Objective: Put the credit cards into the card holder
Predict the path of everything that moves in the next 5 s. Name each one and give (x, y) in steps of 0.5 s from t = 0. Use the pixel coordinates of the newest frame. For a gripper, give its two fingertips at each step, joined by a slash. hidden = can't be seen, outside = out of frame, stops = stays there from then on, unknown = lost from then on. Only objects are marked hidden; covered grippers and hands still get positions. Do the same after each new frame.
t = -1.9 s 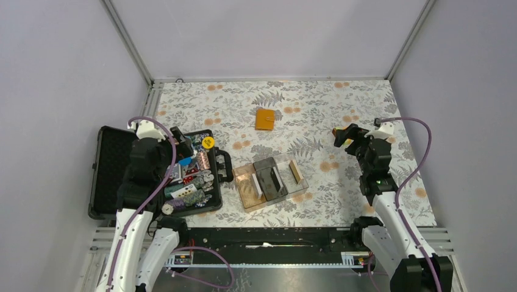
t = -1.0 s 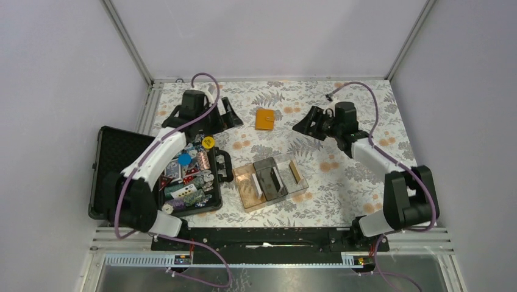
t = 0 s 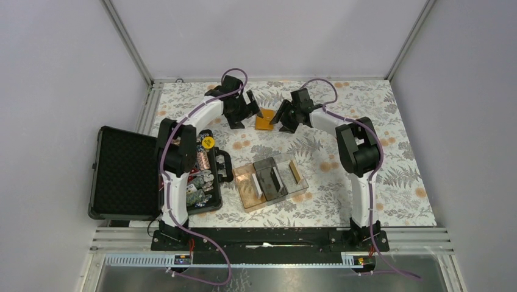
orange card holder: (265, 119) (265, 119) (266, 122) (268, 125) (269, 129) (265, 103) (265, 118) (263, 128) (255, 142) (257, 160) (258, 166)
robot's left gripper: (245, 127)/(262, 116) (250, 129)/(265, 119) (255, 127)/(265, 120) (249, 125)/(264, 116) (243, 131)/(258, 123) (236, 127)/(248, 123) (249, 136)/(255, 134) (259, 134)/(259, 134) (248, 140)/(248, 140) (251, 163)/(252, 164) (253, 168)/(254, 168)
robot's right gripper: (271, 123)/(280, 130) (266, 122)/(275, 129) (267, 127)/(271, 129) (273, 134)/(273, 134) (276, 135)/(276, 135) (272, 110)/(272, 110) (279, 130)/(279, 130) (278, 139)/(278, 139) (280, 150)/(286, 141) (267, 161)/(269, 154) (266, 168)/(267, 162)

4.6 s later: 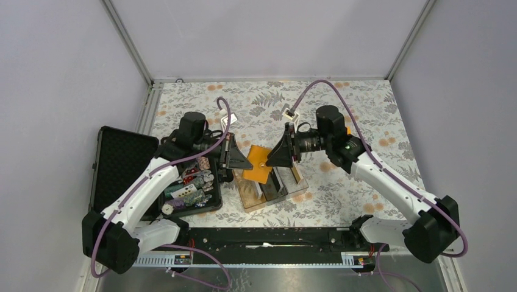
orange card holder: (258, 164) (258, 166) (258, 169) (257, 170) (255, 166) (248, 155) (244, 147) (245, 148) (248, 150) (250, 152) (250, 154)
robot's left gripper: (252, 165)/(253, 166) (254, 169)/(254, 169) (253, 171)/(254, 171) (253, 172)/(253, 172) (250, 170)/(251, 170) (241, 155)/(242, 155) (239, 150)/(240, 151) (240, 151)/(240, 151) (242, 153)/(243, 153) (244, 155)/(245, 156) (244, 157)/(245, 158)
robot's right gripper: (266, 163)/(267, 157) (265, 170)/(266, 164) (265, 174)/(265, 172) (264, 177)/(264, 176) (260, 176)/(260, 176) (260, 170)/(267, 159) (241, 163)/(245, 160) (249, 147)/(256, 146) (259, 150)/(263, 149) (259, 154)/(261, 152) (259, 158)/(260, 155)

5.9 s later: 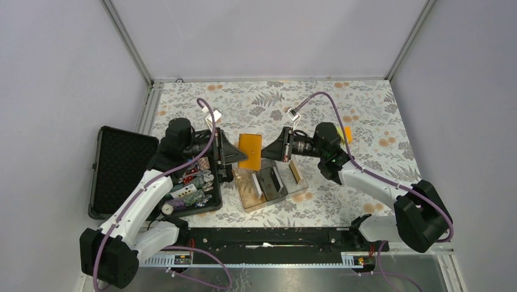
orange card holder: (250, 152) (255, 143) (250, 148) (247, 151) (249, 151) (252, 151) (255, 146) (256, 130) (256, 135) (255, 144) (255, 144)
robot's left gripper: (245, 154)/(248, 156) (236, 151)/(249, 155) (239, 148)/(251, 152) (242, 149)/(249, 152) (245, 151)/(247, 152) (246, 152)/(246, 152) (242, 149)/(243, 149) (244, 125)/(245, 125) (242, 133)/(242, 133) (243, 140)/(244, 140) (243, 142)/(244, 141)
robot's right gripper: (257, 153)/(257, 153) (259, 145)/(259, 145) (258, 151)/(258, 151) (256, 153)/(256, 153) (257, 153)/(257, 153) (257, 153)/(257, 153) (267, 151)/(267, 151) (269, 126)/(269, 126) (270, 128)/(280, 129) (262, 136)/(268, 136) (260, 143)/(266, 144)

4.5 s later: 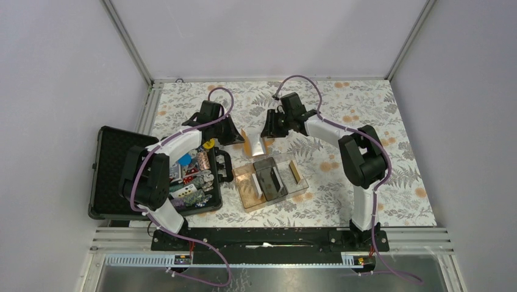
robot's right gripper: (262, 136)/(267, 136) (260, 143)/(266, 144) (259, 146)/(265, 146) (261, 145)/(266, 145) (251, 146)/(255, 146) (248, 145)/(252, 145) (246, 146)/(251, 146) (245, 146)/(249, 147) (247, 145)/(252, 146) (264, 148)/(274, 147) (286, 161)/(299, 158)

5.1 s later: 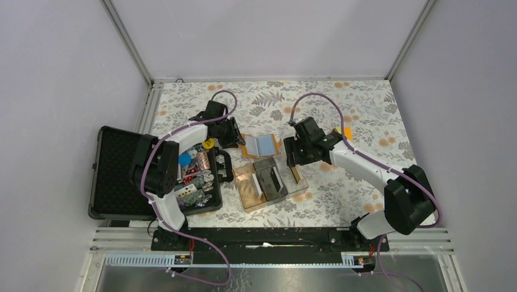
robot's right gripper: (288, 164)/(301, 161) (292, 169)/(305, 165) (294, 173)/(306, 168) (295, 171)/(308, 166) (296, 170)/(307, 165) (296, 170)/(305, 166) (293, 172)/(304, 166) (296, 171)/(306, 166) (296, 168)/(304, 164) stops

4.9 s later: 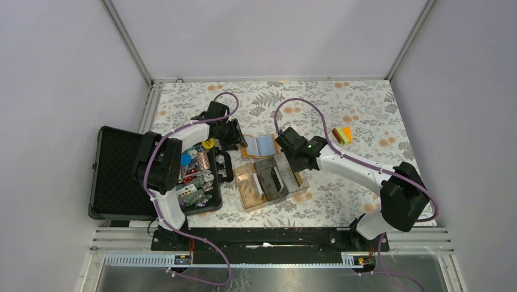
gold credit card: (296, 172) (296, 172) (297, 173) (297, 173) (297, 173) (297, 172) (296, 171) (295, 169) (290, 161) (281, 138) (275, 125)
robot's left gripper: (238, 148)/(246, 145) (237, 149)/(247, 144) (237, 149)/(247, 144) (237, 149)/(247, 144) (237, 149)/(247, 144) (237, 149)/(248, 144) (237, 149)/(248, 144) (234, 150)/(250, 143) (224, 134)/(243, 128) (244, 125)/(257, 120) (265, 126)/(269, 123)
robot's right gripper: (298, 165)/(300, 164) (295, 171)/(305, 166) (296, 172)/(306, 167) (297, 172)/(306, 167) (298, 171)/(306, 167) (298, 169)/(303, 167) (298, 168)/(299, 167) (297, 166)/(297, 166) (290, 157)/(290, 157) (282, 131)/(282, 131) (278, 122)/(278, 122)

